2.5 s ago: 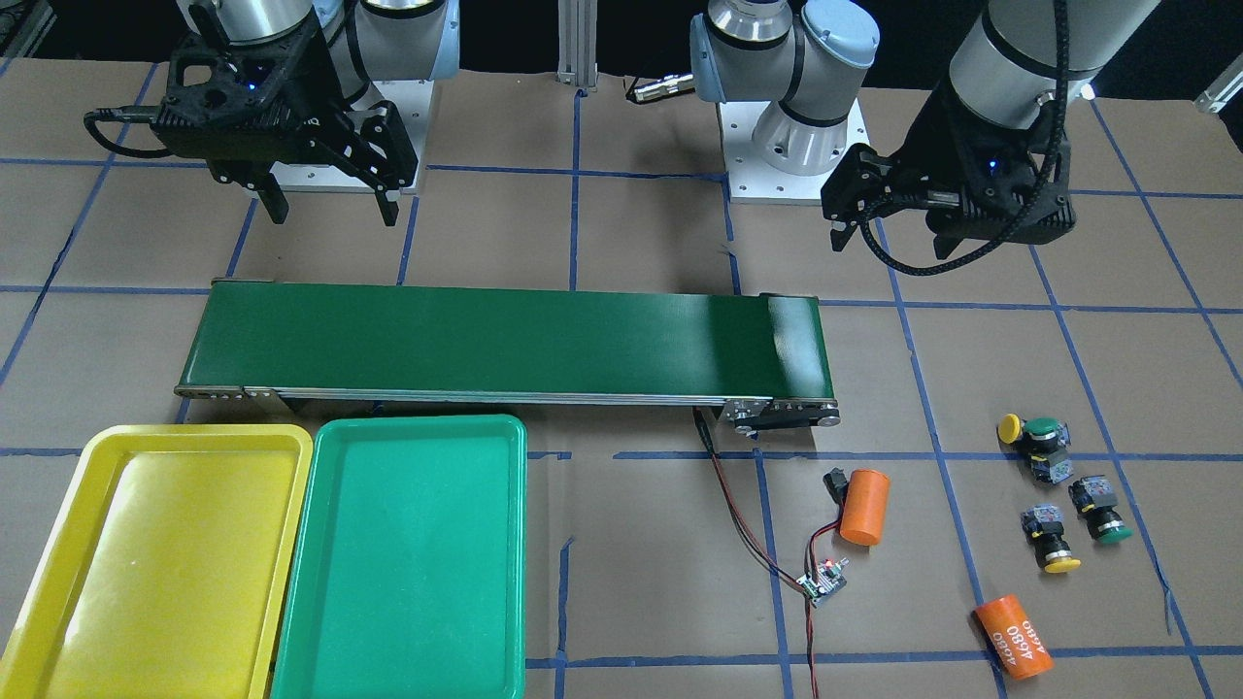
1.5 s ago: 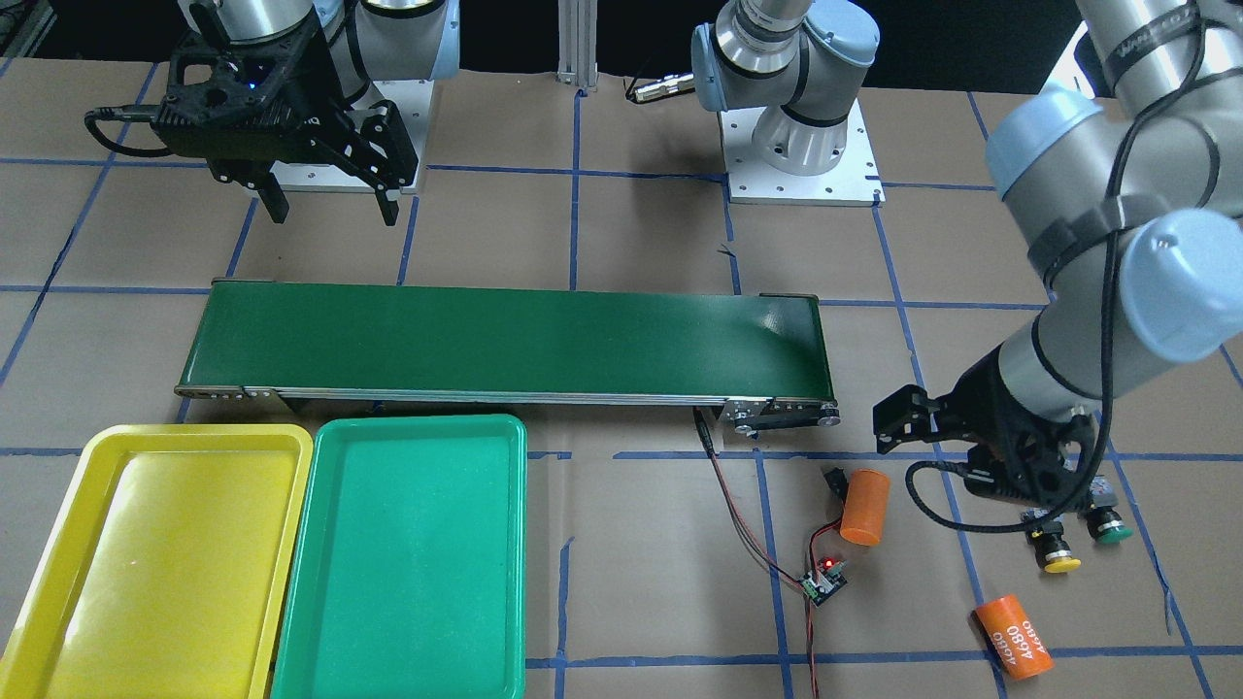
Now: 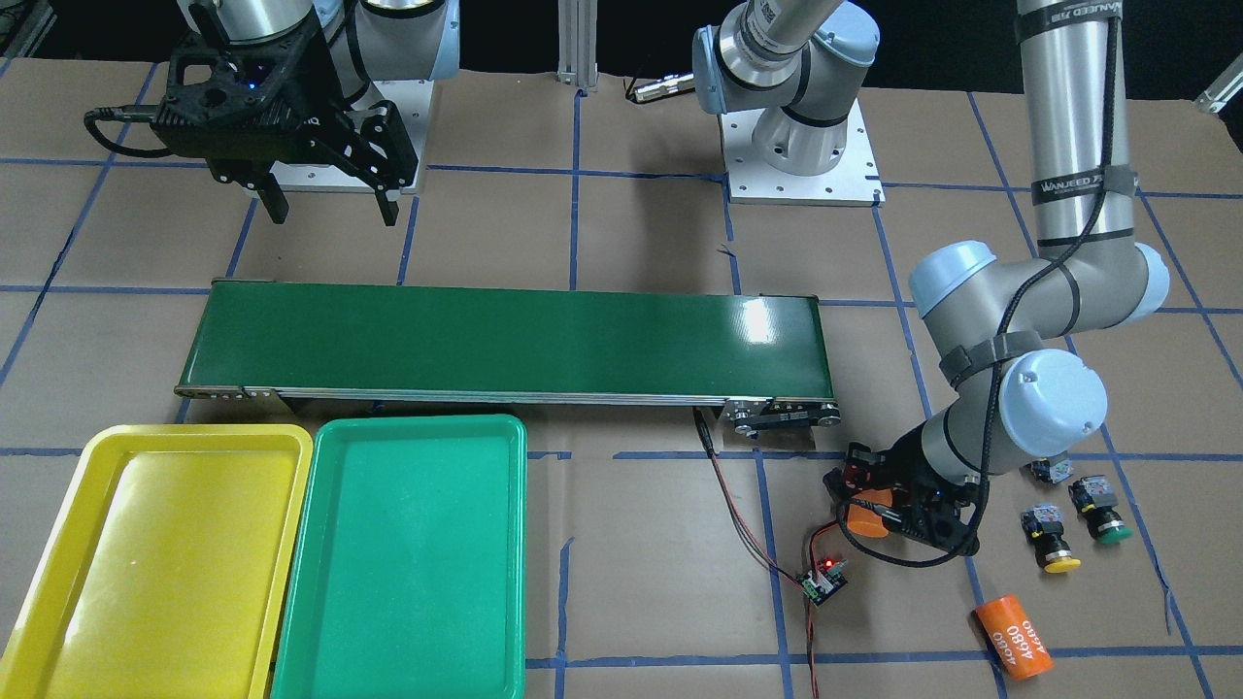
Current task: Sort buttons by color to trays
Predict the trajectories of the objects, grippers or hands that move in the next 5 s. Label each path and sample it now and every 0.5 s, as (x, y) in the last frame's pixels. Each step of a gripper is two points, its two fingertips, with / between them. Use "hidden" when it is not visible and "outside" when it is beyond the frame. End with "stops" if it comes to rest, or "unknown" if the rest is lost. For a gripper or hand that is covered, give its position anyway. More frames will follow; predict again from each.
plain orange cylinder: (866, 507) (827, 452) (787, 396) (749, 348) (720, 325) (705, 321) (701, 328) (696, 335) (689, 339) (677, 338) (664, 338)
orange cylinder with white lettering: (1012, 635) (1012, 635) (1012, 635) (1012, 635) (1012, 635) (1012, 635) (1012, 635) (1012, 635) (998, 609) (953, 529) (875, 434)
robot's left gripper: (887, 484)/(851, 470) (838, 385)/(804, 362) (793, 350)/(763, 327) (814, 354)/(755, 313) (944, 399)/(870, 370) (1043, 529)/(968, 529) (1076, 614)/(1006, 628) (1042, 619)/(977, 633) (1020, 614)/(983, 622) (973, 519)/(940, 531) (855, 391)/(824, 410)

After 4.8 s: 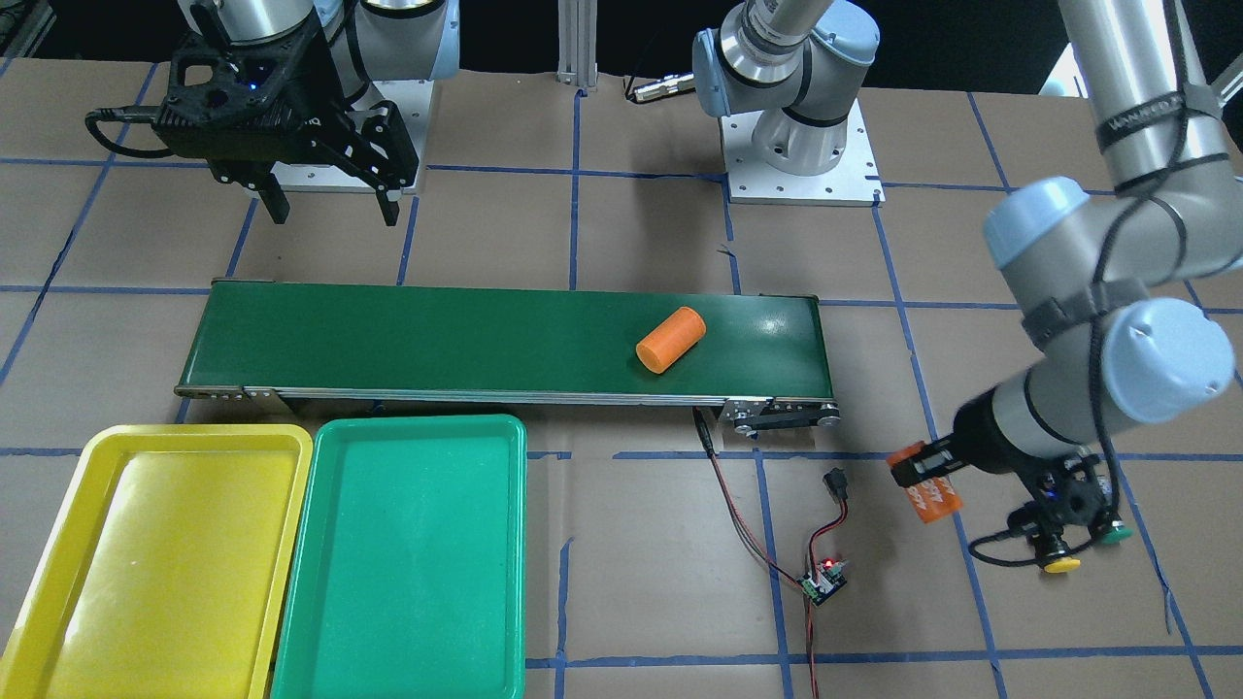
plain orange cylinder: (670, 338) (656, 338) (643, 338) (630, 338) (618, 338) (605, 338) (592, 337) (579, 336) (566, 336) (552, 336) (539, 336)
orange cylinder with white lettering: (926, 482) (799, 363) (757, 340) (733, 336) (717, 339) (703, 341) (693, 339) (682, 338) (668, 338) (655, 336) (642, 336)
green push button: hidden (1047, 449) (1047, 449) (1047, 449) (1047, 449) (1047, 449) (1047, 449) (1048, 446) (1046, 424) (904, 366) (819, 358)
robot's left gripper: (906, 441)/(874, 456) (797, 338)/(769, 359) (778, 310)/(745, 341) (892, 323)/(834, 362) (1071, 383)/(1007, 404) (1109, 441)/(1047, 457) (1085, 461)/(1026, 475) (1066, 472)/(1035, 477) (1065, 453)/(1038, 459) (931, 389)/(905, 402) (803, 357)/(783, 377)

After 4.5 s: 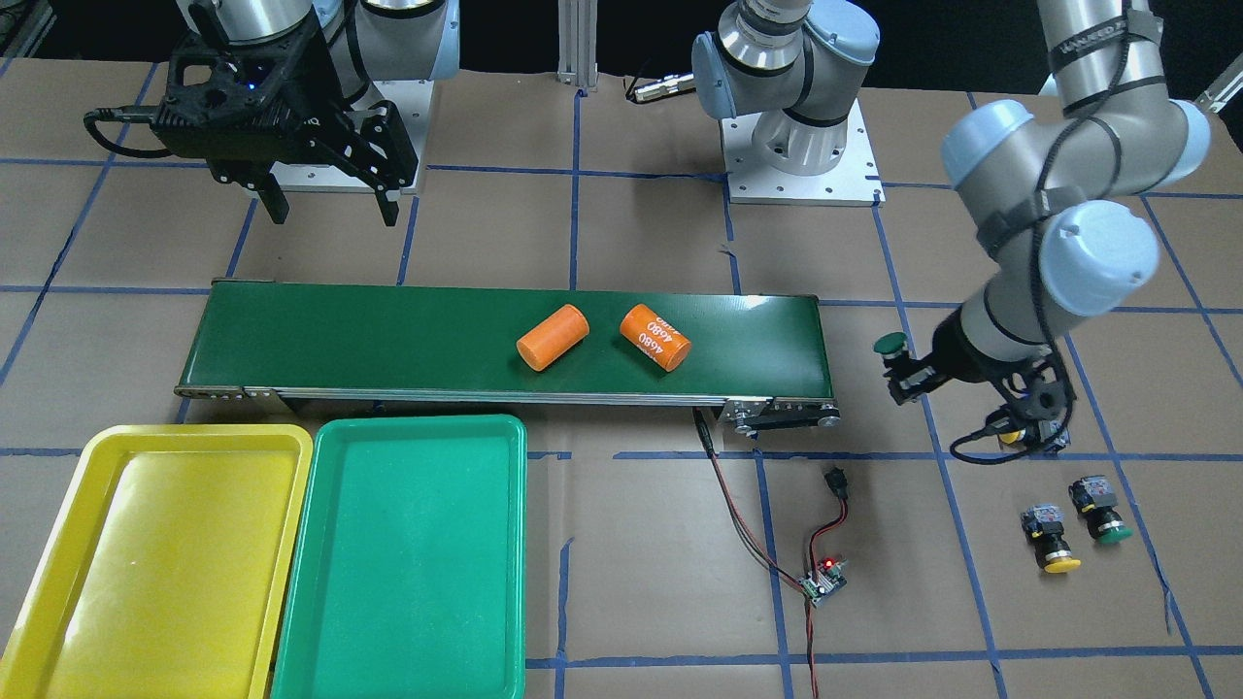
plain orange cylinder: (552, 336) (538, 336) (525, 336) (512, 336) (500, 335) (489, 334) (476, 334) (460, 334) (444, 334) (432, 334) (419, 334)
orange cylinder with white lettering: (655, 336) (641, 336) (628, 336) (616, 336) (605, 335) (594, 334) (581, 334) (567, 333) (553, 332) (541, 332) (528, 331)
green push button: (897, 363) (815, 358) (739, 353) (726, 352) (714, 351) (703, 351) (690, 351) (675, 350) (660, 349) (648, 349) (635, 349)
yellow push button: (1033, 433) (1033, 433) (1033, 433) (1033, 433) (1033, 433) (1033, 433) (1030, 428) (1023, 419) (1013, 409) (960, 389) (900, 374)
robot's left gripper: (922, 386)/(897, 399) (799, 357)/(779, 377) (815, 347)/(781, 385) (989, 361)/(933, 398) (1098, 400)/(1040, 423) (1086, 423)/(1032, 442) (1062, 425)/(1013, 444) (1053, 423)/(1005, 442) (1033, 415)/(1001, 427) (982, 391)/(953, 405) (872, 358)/(845, 380)
robot's right gripper: (391, 224)/(291, 223) (392, 224)/(291, 223) (391, 225)/(291, 223) (389, 225)/(290, 224) (389, 225)/(289, 224) (387, 227)/(287, 225) (359, 228)/(255, 221) (339, 247)/(240, 233) (358, 262)/(267, 250) (361, 289)/(273, 277) (355, 302)/(267, 289)

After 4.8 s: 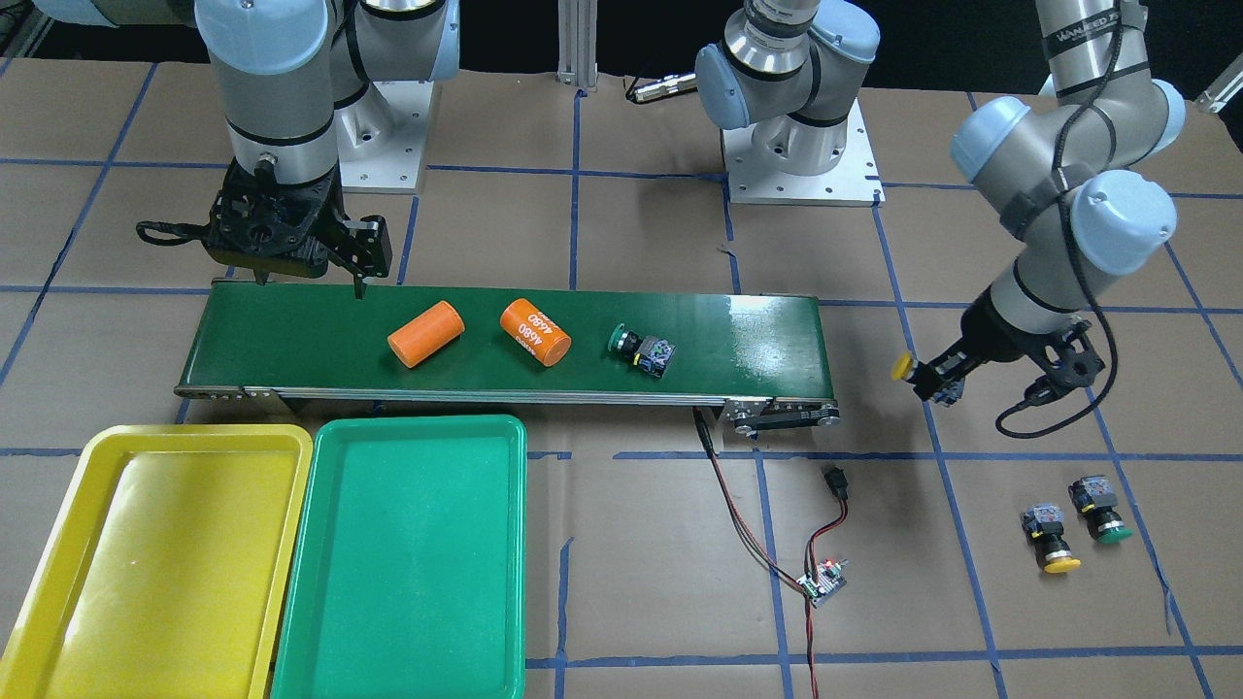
plain orange cylinder: (425, 334) (410, 333) (394, 332) (379, 332) (364, 332) (349, 332) (334, 332) (317, 332) (302, 333) (288, 334) (274, 334)
orange cylinder with white lettering: (534, 332) (520, 330) (506, 329) (492, 328) (477, 328) (463, 328) (448, 328) (432, 327) (417, 326) (402, 326) (388, 325)
green push button: (641, 349) (626, 349) (611, 348) (596, 348) (582, 348) (568, 348) (553, 348) (537, 348) (522, 346) (507, 346) (492, 346)
yellow push button: (928, 377) (858, 370) (788, 363) (748, 359) (735, 358) (721, 358) (706, 357) (690, 357) (675, 357) (661, 357) (647, 356)
yellow push button: (1051, 538) (1051, 538) (1051, 538) (1051, 538) (1051, 538) (1051, 538) (1041, 524) (1023, 496) (931, 433) (841, 381) (807, 367)
robot's left gripper: (921, 369)/(893, 388) (811, 350)/(788, 376) (810, 332)/(772, 374) (976, 378)/(921, 413) (1066, 478)/(995, 487) (1091, 529)/(1019, 520) (1065, 534)/(1016, 528) (1040, 509)/(1011, 510) (938, 419)/(908, 420) (812, 357)/(782, 353) (808, 346)/(762, 340)
robot's right gripper: (358, 299)/(270, 287) (371, 301)/(285, 295) (359, 312)/(277, 308) (355, 310)/(273, 312) (365, 290)/(287, 319) (353, 261)/(299, 316) (344, 258)/(312, 320) (346, 260)/(320, 322) stops

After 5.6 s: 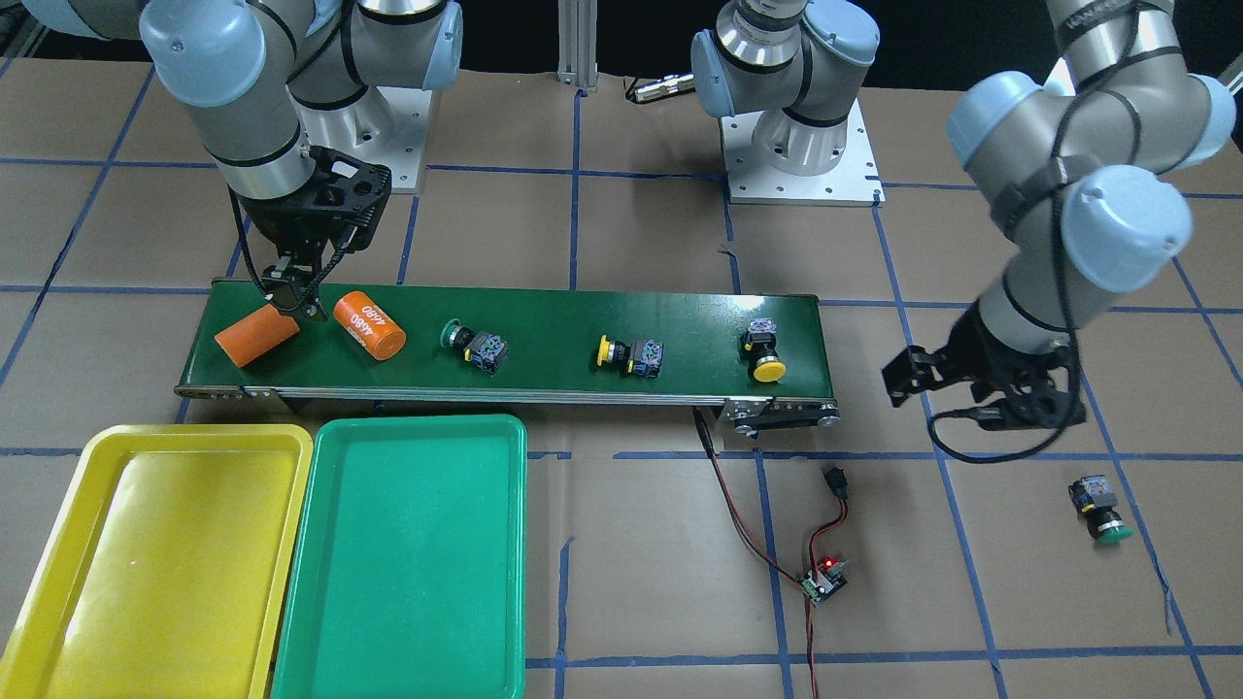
plain orange cylinder: (256, 334) (243, 336) (230, 337) (217, 338) (204, 339) (189, 340) (138, 345) (90, 354) (46, 371) (2, 388) hidden
orange cylinder with white lettering: (369, 324) (355, 324) (341, 324) (326, 324) (312, 323) (298, 322) (282, 321) (272, 320) hidden hidden (225, 315)
green push button: (474, 346) (459, 345) (444, 344) (430, 344) (417, 344) (403, 344) (391, 342) (371, 354) (339, 385) (307, 416) (312, 463)
yellow push button: (629, 355) (614, 355) (599, 355) (586, 355) (573, 355) (560, 355) (544, 354) (529, 353) (516, 353) (504, 353) (491, 352)
yellow push button: (763, 349) (749, 349) (735, 349) (722, 349) (709, 348) (696, 348) (680, 348) (665, 348) (653, 348) (642, 348) (627, 346)
green push button: (1099, 509) (1099, 509) (1099, 509) (1080, 492) (1045, 461) (1004, 429) (884, 388) (809, 364) (796, 362) (783, 359) (771, 358)
robot's left gripper: (969, 395)/(895, 398) (1112, 451)/(1046, 459) (1142, 494)/(1079, 497) (1111, 501)/(1070, 503) (1074, 459)/(1048, 461) (953, 380)/(923, 379) (853, 344)/(823, 342) (815, 350)/(786, 349) (820, 347)/(776, 345) (889, 321)/(808, 319) (926, 263)/(832, 258)
robot's right gripper: (350, 259)/(325, 321) (354, 261)/(330, 322) (365, 269)/(342, 328) (375, 271)/(352, 331) (378, 280)/(356, 340) (379, 299)/(357, 357) (380, 306)/(361, 357) (375, 327)/(365, 352) (334, 365)/(323, 392) (288, 405)/(278, 435) (295, 459)/(287, 491)

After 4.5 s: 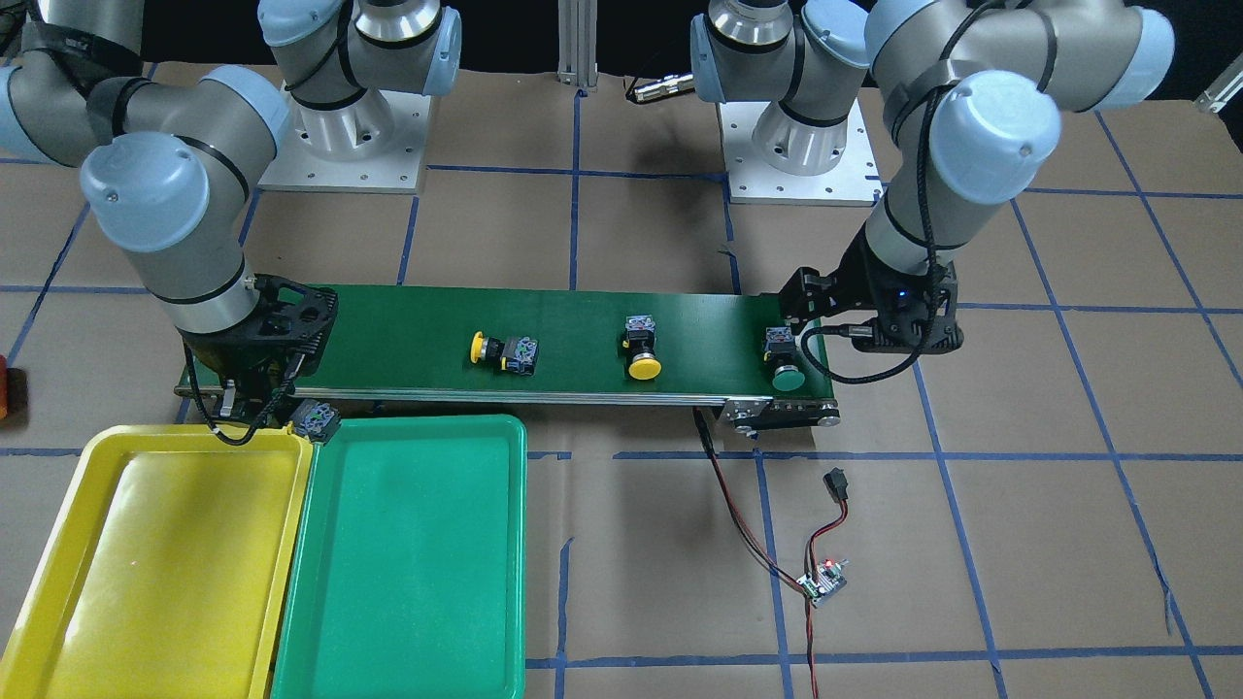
orange cylinder with white lettering: hidden (225, 315) hidden hidden hidden hidden (47, 317) (41, 313) (39, 312) (45, 316) (49, 318)
green push button: (305, 417) (312, 466) (320, 494) (328, 510) (335, 527) (341, 543) (346, 555) stops
yellow push button: (503, 353) (490, 352) (475, 351) (459, 351) (442, 351) (426, 350) (411, 349) (397, 349) (383, 349) (366, 349) (349, 349)
yellow push button: (641, 348) (627, 346) (612, 346) (597, 346) (581, 346) (565, 346) (550, 345) (537, 344) (523, 344) (506, 344) (489, 344)
green push button: (783, 359) (770, 358) (756, 357) (740, 357) (724, 357) (708, 356) (692, 355) (680, 355) (666, 355) (649, 355) (633, 355)
robot's left gripper: (892, 320)/(810, 317) (926, 260)/(832, 254) (929, 248)/(835, 242) (929, 242)/(837, 235) (924, 240)/(832, 233) (923, 241)/(832, 234) (924, 242)/(833, 236) stops
robot's right gripper: (289, 407)/(278, 437) (295, 462)/(287, 494) (321, 465)/(316, 499) (326, 450)/(319, 508) (316, 436)/(305, 510) (300, 379)/(288, 449) (295, 318)/(282, 381) (310, 298)/(296, 359) (313, 304)/(299, 364) stops

